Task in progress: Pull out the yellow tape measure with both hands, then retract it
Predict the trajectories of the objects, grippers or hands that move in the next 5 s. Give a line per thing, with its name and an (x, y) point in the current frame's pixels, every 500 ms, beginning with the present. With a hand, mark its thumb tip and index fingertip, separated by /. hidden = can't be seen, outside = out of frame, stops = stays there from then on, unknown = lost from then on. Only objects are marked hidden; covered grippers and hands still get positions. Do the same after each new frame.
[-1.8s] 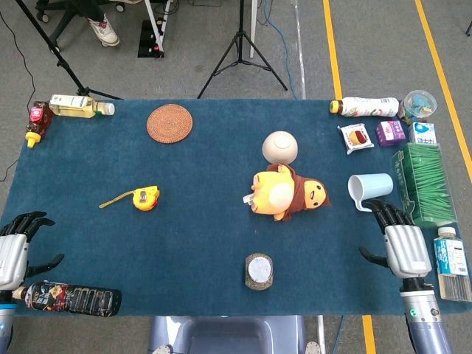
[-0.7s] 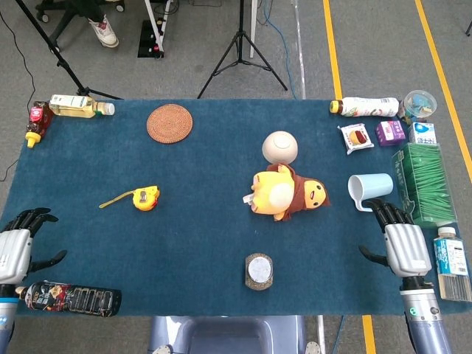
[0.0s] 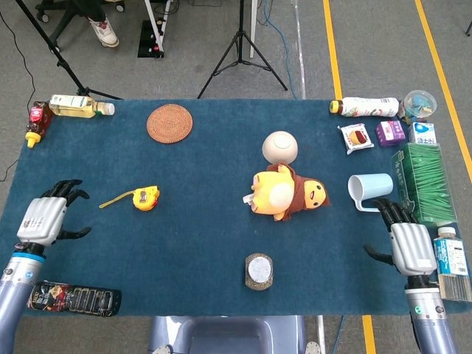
yellow tape measure: (145, 198) (145, 198) (145, 198) (145, 198) (145, 200) (145, 201) (147, 204) (150, 202) (143, 201) (119, 203) (103, 204)
left robot hand: (90, 229)/(88, 198) (115, 219)/(118, 189) (127, 217)/(132, 186) (137, 216)/(143, 185) (140, 217)/(144, 188) (139, 218)/(143, 190) (141, 221)/(145, 193) (145, 218)/(149, 191) (137, 217)/(142, 189) (112, 219)/(119, 190) (94, 219)/(105, 190)

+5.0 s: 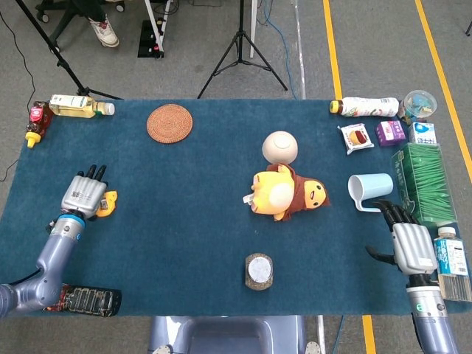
yellow tape measure: (103, 204) (106, 201) (116, 195) (129, 189) (141, 188) (147, 190) (147, 190) (147, 190) (147, 190) (147, 190) (144, 199)
left robot hand: (94, 219)/(105, 190) (96, 214)/(111, 185) (107, 208)/(125, 180) (120, 202)/(140, 175) (129, 199)/(150, 164) (134, 201)/(149, 162) (139, 193)/(147, 171) (140, 190)/(145, 175) (140, 186)/(146, 175) (142, 185)/(148, 177) (135, 195)/(140, 187)

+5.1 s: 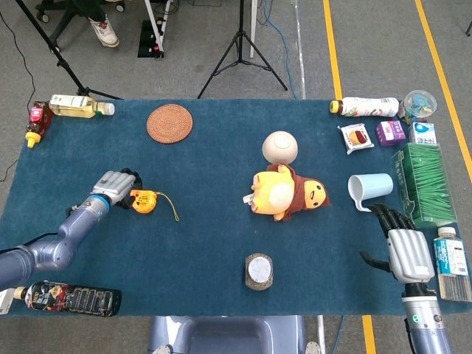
yellow tape measure: (144, 201) (141, 209) (141, 209) (143, 209) (154, 208) (160, 208) (156, 209) (156, 209) (157, 206) (157, 199) (160, 190)
left robot hand: (133, 197)/(138, 190) (122, 213)/(132, 196) (118, 212)/(135, 168) (129, 212)/(147, 170) (145, 217)/(166, 175) (154, 220)/(176, 178) (148, 224)/(165, 186) (149, 224)/(162, 193) (151, 220)/(162, 193) (152, 212)/(162, 186) (157, 204)/(165, 177)
right robot hand: (361, 252)/(367, 206) (359, 253)/(366, 206) (363, 254)/(371, 207) (365, 255)/(373, 208) (370, 256)/(378, 209) (372, 257)/(381, 210) (370, 256)/(379, 210) (370, 257)/(380, 210) (369, 255)/(379, 209) (361, 252)/(369, 205) (340, 247)/(346, 198)

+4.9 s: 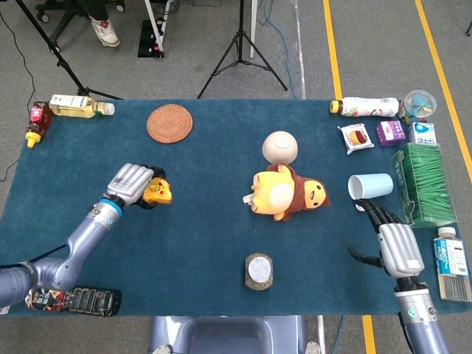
yellow tape measure: (157, 192) (172, 183) (194, 176) (218, 177) (238, 179) (246, 181) (248, 182) (251, 183) (256, 182) (259, 183) (254, 184)
left robot hand: (154, 206)/(162, 178) (168, 197)/(178, 169) (190, 190)/(201, 162) (214, 190)/(225, 162) (234, 193)/(245, 164) (243, 195)/(254, 167) (245, 195)/(256, 167) (248, 195)/(259, 168) (252, 195)/(263, 168) (255, 196)/(265, 168) (250, 197)/(260, 169)
right robot hand: (348, 249)/(354, 201) (308, 240)/(313, 187) (285, 227)/(294, 173) (276, 212)/(293, 158) (270, 203)/(292, 152) (271, 198)/(293, 149) (270, 197)/(292, 149) (269, 197)/(291, 149) (268, 199)/(289, 150) stops

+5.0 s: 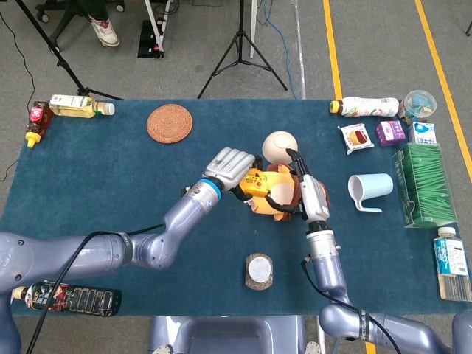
yellow tape measure: (254, 184) (251, 183) (246, 182) (244, 180) (244, 180) (238, 178) (220, 175) (197, 172) (171, 169) (156, 168) (160, 168)
left robot hand: (250, 197)/(260, 169) (247, 196)/(257, 169) (243, 195)/(252, 168) (240, 194)/(250, 166) (240, 193)/(250, 165) (235, 192)/(244, 163) (217, 189)/(226, 160) (194, 186)/(202, 158) (169, 183)/(177, 155) (154, 182)/(161, 154) (158, 182)/(165, 154)
right robot hand: (266, 195)/(286, 150) (268, 194)/(286, 150) (274, 190)/(282, 159) (279, 186)/(278, 173) (280, 185)/(279, 181) (282, 184)/(282, 181) (292, 183)/(291, 180) (302, 182)/(302, 178) (313, 181)/(313, 177) (320, 181)/(321, 176) (318, 181)/(319, 177)

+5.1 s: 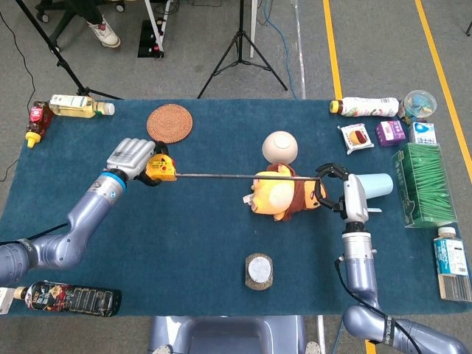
yellow tape measure: (161, 168) (192, 170) (217, 171) (216, 171) (193, 179) (168, 193) (160, 207) (161, 212) stops
left robot hand: (159, 182)/(166, 154) (189, 184)/(198, 155) (214, 185)/(223, 157) (213, 184)/(221, 156) (190, 193)/(198, 166) (165, 206)/(172, 180) (150, 212)/(159, 176) (120, 208)/(121, 177) (73, 223)/(66, 201) (47, 246)/(37, 226) (58, 257)/(49, 237)
right robot hand: (317, 181)/(319, 177) (293, 184)/(293, 181) (276, 187)/(276, 183) (271, 199)/(282, 159) (276, 201)/(289, 154) (282, 200)/(295, 153) (287, 199)/(299, 152) (303, 201)/(308, 161) (332, 212)/(334, 181) (358, 227)/(362, 202) (369, 239)/(374, 217)

